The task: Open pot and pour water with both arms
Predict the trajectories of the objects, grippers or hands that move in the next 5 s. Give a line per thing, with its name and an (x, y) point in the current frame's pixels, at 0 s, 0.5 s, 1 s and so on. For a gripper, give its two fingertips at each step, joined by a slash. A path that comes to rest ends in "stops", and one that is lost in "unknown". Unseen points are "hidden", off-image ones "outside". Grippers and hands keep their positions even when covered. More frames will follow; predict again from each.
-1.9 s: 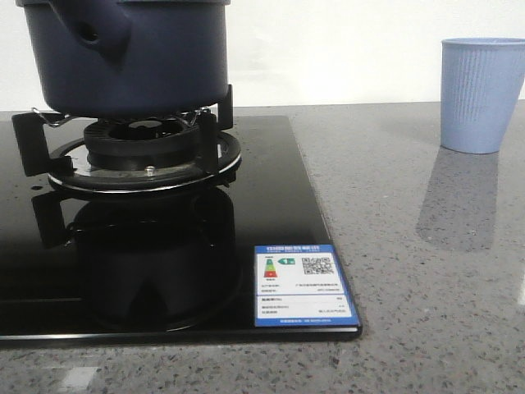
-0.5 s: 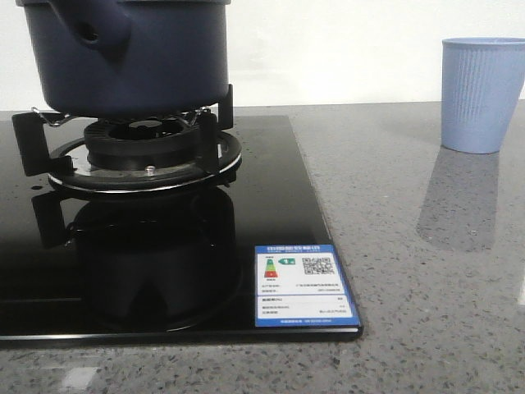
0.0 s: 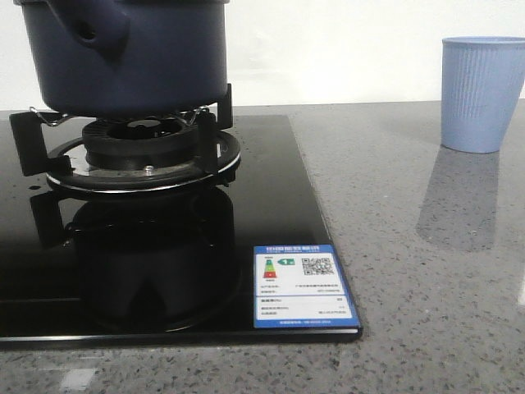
right gripper: outside outside outside outside outside outside outside (513, 56)/(523, 56) (472, 96)/(523, 94) (459, 101)/(523, 99) (446, 97)/(513, 93)

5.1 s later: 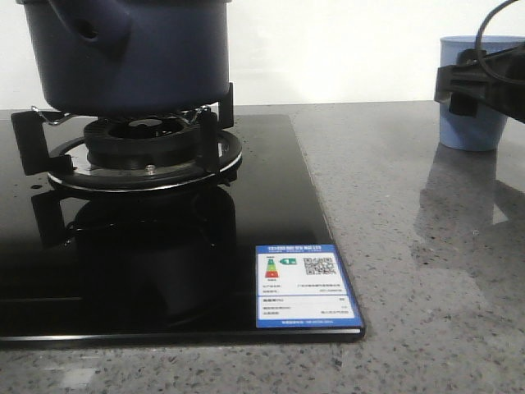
light blue ribbed cup: (477, 91) (475, 90) (427, 65) (367, 33) (308, 2) hidden hidden hidden hidden hidden hidden

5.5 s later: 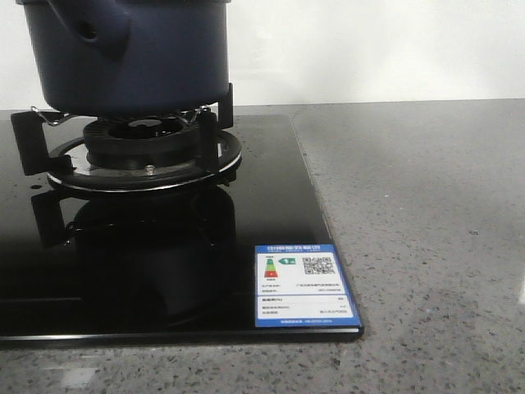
light blue ribbed cup: hidden hidden (506, 47) (483, 62) (461, 76) (454, 83) (451, 87) (453, 95) (456, 96) stops
right gripper: outside outside (472, 44)/(522, 41) (448, 63)/(510, 59) (424, 82)/(497, 77) (416, 89)/(493, 84) (413, 93)/(490, 88) (414, 101)/(491, 97) (431, 109)/(511, 109) (449, 114)/(523, 116) outside

